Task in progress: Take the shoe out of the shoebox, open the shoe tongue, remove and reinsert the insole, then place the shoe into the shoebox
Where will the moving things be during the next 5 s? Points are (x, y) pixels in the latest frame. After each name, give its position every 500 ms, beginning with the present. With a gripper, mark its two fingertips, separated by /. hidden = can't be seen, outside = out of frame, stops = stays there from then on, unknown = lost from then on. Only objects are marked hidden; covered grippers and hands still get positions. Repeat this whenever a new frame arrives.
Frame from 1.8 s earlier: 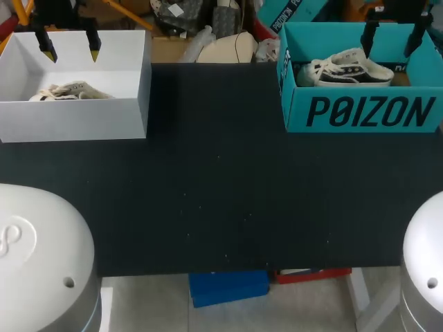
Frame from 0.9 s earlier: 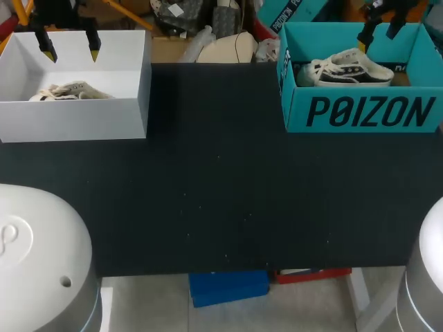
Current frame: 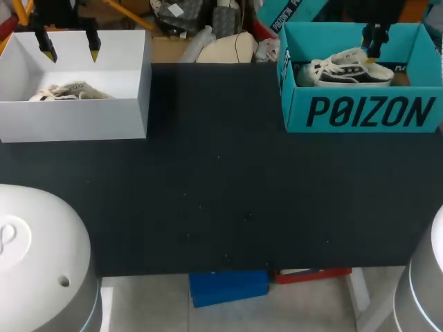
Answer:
black and white canvas sneaker: (345, 71) (345, 71) (345, 71) (345, 71) (345, 71) (344, 72) (345, 63) (346, 40) (347, 17) (269, 16) (237, 89)
robot's right gripper: (366, 64)/(364, 50) (363, 71)/(359, 63) (358, 71)/(356, 65) (354, 78)/(354, 74) (356, 84)/(355, 80) (353, 86)/(353, 85) (356, 78)/(356, 78) (373, 55)/(373, 55) (355, 23)/(355, 23) (279, 25)/(279, 25) (245, 101)/(245, 100)

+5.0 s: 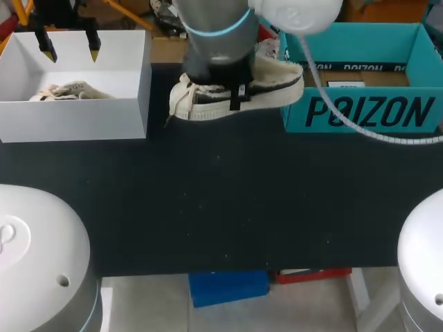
black and white canvas sneaker: (237, 89) (232, 147) (228, 161) (224, 169) stops
robot's right gripper: (245, 101)/(245, 100) (240, 159)/(240, 159) (236, 173)/(236, 172) (232, 180)/(232, 180) (226, 179)/(227, 160) (243, 151)/(234, 121) (258, 150)/(244, 119) (260, 151)/(246, 120) (260, 151)/(247, 120) (260, 150)/(247, 120) (260, 153)/(250, 123)

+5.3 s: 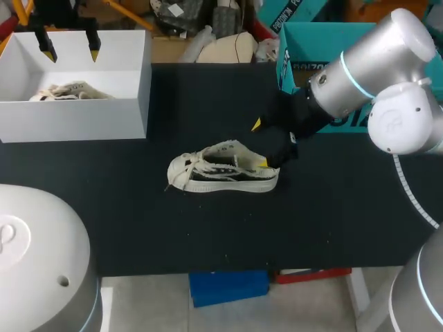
robot's left gripper: (56, 59)/(92, 59) (56, 59)/(92, 59) (56, 59)/(92, 59) (56, 59)/(92, 59) (56, 59)/(92, 59) (56, 59)/(92, 59) (56, 59)/(92, 59) (57, 58)/(93, 59) (106, 77)/(143, 79) (135, 102)/(172, 105) (138, 101)/(175, 103)
robot's right gripper: (258, 166)/(254, 135) (259, 184)/(261, 154) (265, 186)/(268, 157) (265, 182)/(267, 154) (260, 184)/(261, 156) (256, 188)/(258, 162) (254, 190)/(255, 164) stops

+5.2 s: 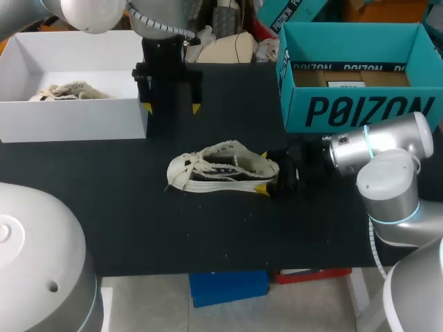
robot's left gripper: (155, 111)/(192, 112) (178, 141)/(214, 150) (205, 150)/(238, 161) (212, 157)/(243, 169) (212, 159)/(229, 167) (222, 160)/(223, 160) (212, 147)/(212, 147) (184, 145)/(196, 149) (156, 144)/(190, 151) (147, 151)/(181, 159) (155, 141)/(189, 150)

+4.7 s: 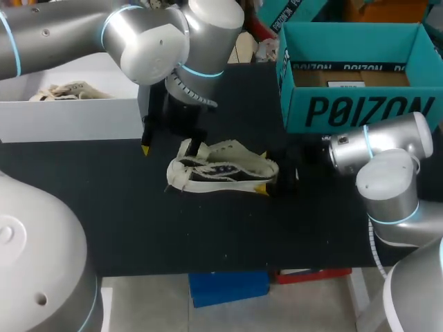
robot's left gripper: (147, 152)/(181, 159) (166, 129)/(191, 136) (201, 141)/(202, 142) (204, 143)/(204, 143) (221, 141)/(221, 141) (229, 155)/(229, 155) (232, 169)/(232, 169) (237, 181)/(237, 181) (237, 186)/(237, 186) (237, 184)/(236, 188) (233, 182)/(231, 188)

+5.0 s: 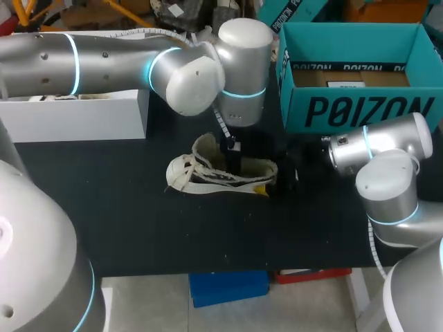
blue-bottomed insole: hidden hidden hidden hidden hidden (231, 171) (234, 169) (238, 167) (241, 168) (243, 167) (245, 164)
robot's left gripper: (233, 182)/(231, 188) (229, 174)/(227, 190) (231, 170)/(230, 183) (233, 163)/(233, 176) (234, 170)/(234, 173) (233, 170)/(233, 172) (234, 162)/(234, 163) (240, 166)/(240, 167) (247, 164)/(243, 177) (260, 164)/(256, 177) (266, 165)/(265, 170)

